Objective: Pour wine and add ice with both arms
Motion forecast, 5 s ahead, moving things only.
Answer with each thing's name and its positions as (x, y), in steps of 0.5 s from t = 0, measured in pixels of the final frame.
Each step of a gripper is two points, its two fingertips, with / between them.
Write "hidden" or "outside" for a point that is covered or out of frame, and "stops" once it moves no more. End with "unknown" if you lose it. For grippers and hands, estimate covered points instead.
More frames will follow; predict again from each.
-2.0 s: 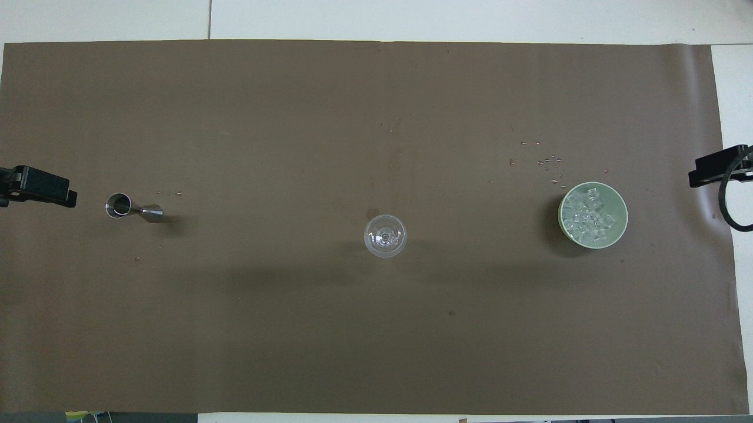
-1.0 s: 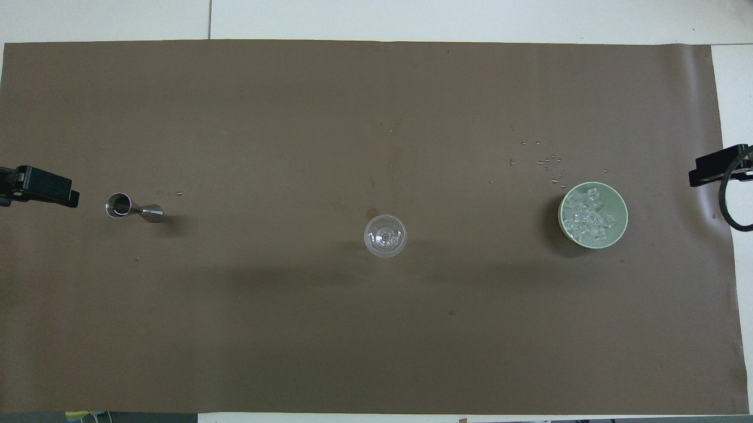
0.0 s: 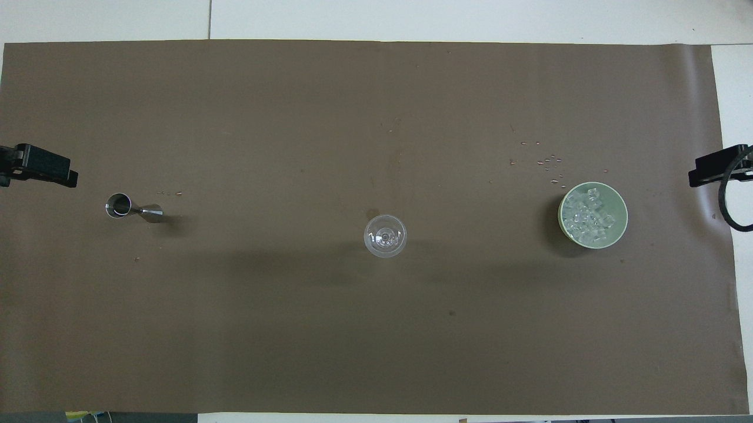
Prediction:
robot's left gripper: (69, 180)/(6, 180) (72, 160)/(18, 181) (79, 143)/(48, 189) (76, 144)/(55, 191) (90, 158)/(76, 203) (101, 175)/(97, 216) (116, 188)/(116, 229) (129, 192)/(133, 233) (133, 194)/(140, 235) (134, 194)/(142, 233) (141, 192)/(148, 229)

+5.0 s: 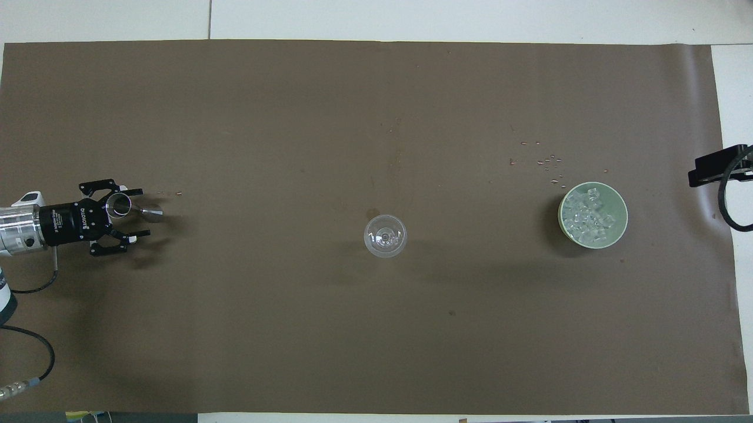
steel jigger: (133, 209) (133, 209) (133, 210) (134, 209) (129, 208) (165, 197) (222, 196) (292, 199) (330, 215) (345, 223) (356, 225)
robot's left gripper: (140, 192)/(148, 229) (143, 195)/(149, 225) (146, 204)/(148, 214) (146, 204)/(148, 213) (143, 202)/(145, 212) (183, 192)/(183, 203) (237, 191)/(236, 203) (304, 196)/(304, 208) (332, 216)/(331, 228) (340, 216)/(339, 228) (346, 219)/(344, 231)

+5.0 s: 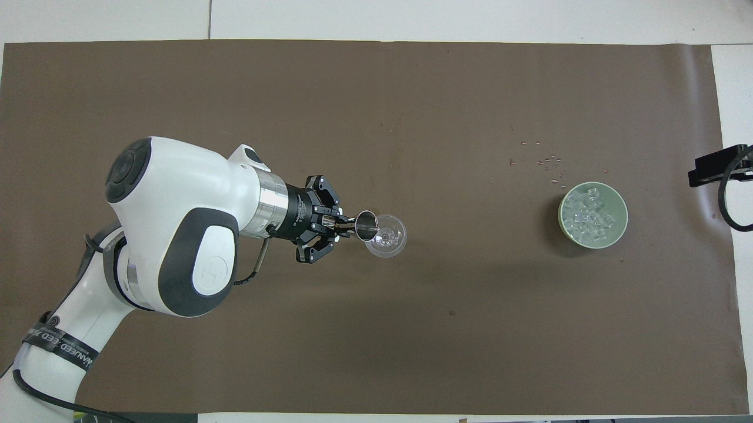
steel jigger: (356, 226) (361, 222) (362, 224) (366, 230) (367, 234) hidden hidden hidden (350, 210) (286, 190) (201, 174)
robot's left gripper: (346, 220)/(345, 231) (346, 214)/(345, 225) (344, 213)/(341, 225) (350, 219)/(346, 231) (345, 216)/(341, 228) (349, 214)/(345, 225) (344, 212)/(340, 223) (345, 212)/(341, 224) (332, 197)/(329, 210) (278, 183)/(275, 196) (205, 172)/(206, 184)

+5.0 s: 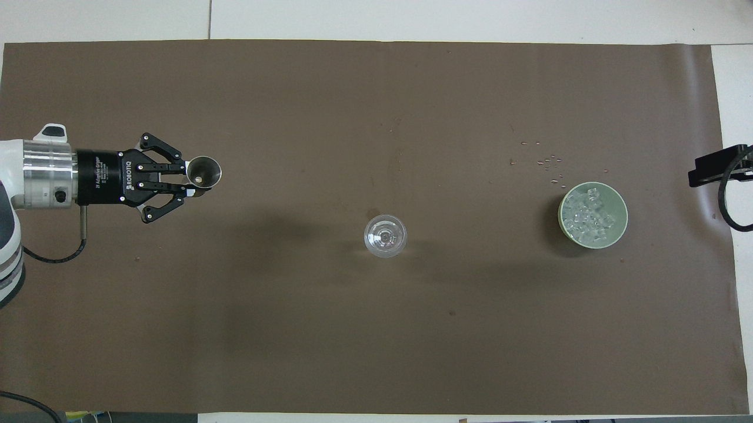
steel jigger: (204, 175) (160, 173) (140, 180) (136, 181) (138, 190) (145, 196) stops
robot's left gripper: (208, 172)/(209, 184) (168, 167)/(171, 179) (150, 176)/(153, 186) (146, 175)/(149, 185) (148, 184)/(152, 193) (155, 191)/(158, 200) (138, 179)/(152, 216) (108, 185)/(120, 226) (64, 171)/(65, 215) (53, 159)/(36, 204) (83, 161)/(39, 190)
robot's right gripper: outside/(696, 179) outside/(696, 179) outside/(696, 179) outside/(696, 179) outside/(696, 179) outside/(696, 179) outside/(694, 185) (714, 195)/(654, 196) (662, 203)/(611, 207) (632, 204)/(587, 209) (615, 204)/(576, 210)

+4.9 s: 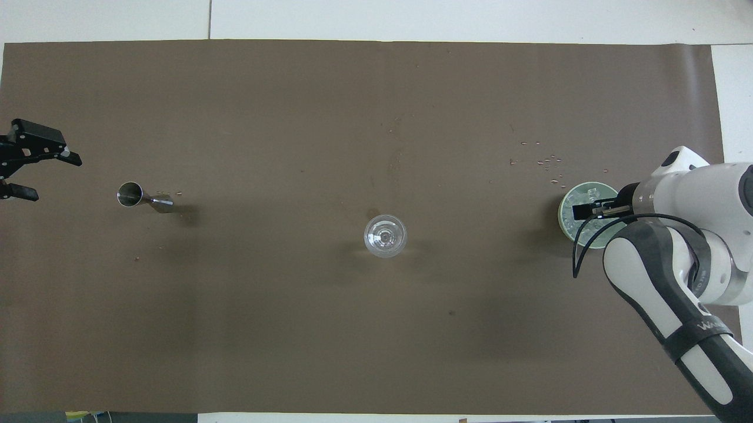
robot's left gripper: (72, 161)/(32, 194) (82, 166)/(28, 182) (57, 189)/outside (59, 206)/outside (58, 204)/outside (65, 201)/outside stops
robot's right gripper: (617, 204)/(578, 210) (609, 207)/(575, 212) (603, 210)/(577, 214) (601, 214)/(576, 218) (600, 214)/(576, 218) (601, 210)/(577, 214) (598, 213)/(577, 217) (595, 216)/(578, 218) (595, 216)/(578, 218) (592, 216)/(580, 218) (590, 212)/(578, 215)

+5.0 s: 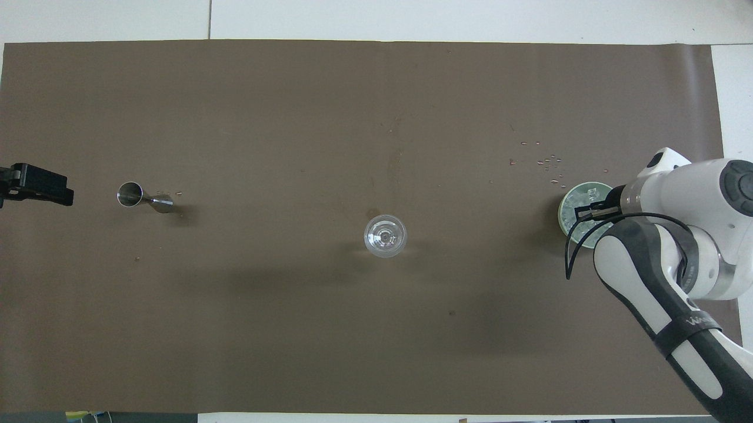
robot's right gripper: (591, 211)/(578, 213) (567, 183)/(552, 184) (449, 186)/(432, 186) (384, 221)/(368, 221) (388, 228)/(373, 228) (390, 231)/(375, 231) (396, 233)/(368, 232) (409, 219)/(378, 217) (509, 178)/(454, 168) (662, 192)/(601, 181) (713, 198)/(648, 190)

